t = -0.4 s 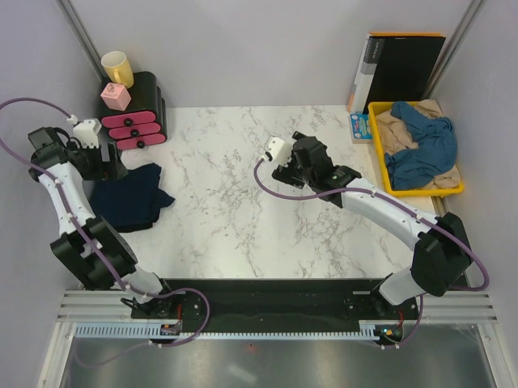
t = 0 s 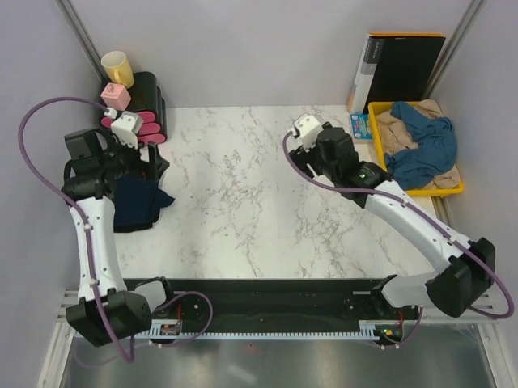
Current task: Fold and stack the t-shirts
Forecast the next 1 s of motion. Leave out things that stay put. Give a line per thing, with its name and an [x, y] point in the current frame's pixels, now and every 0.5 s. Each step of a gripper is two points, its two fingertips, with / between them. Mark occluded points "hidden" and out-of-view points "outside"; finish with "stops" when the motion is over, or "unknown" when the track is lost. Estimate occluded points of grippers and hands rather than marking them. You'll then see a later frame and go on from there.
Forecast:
robot's right gripper: [303, 161]/[324, 144] [321, 145]/[352, 130] [321, 149]/[352, 134]

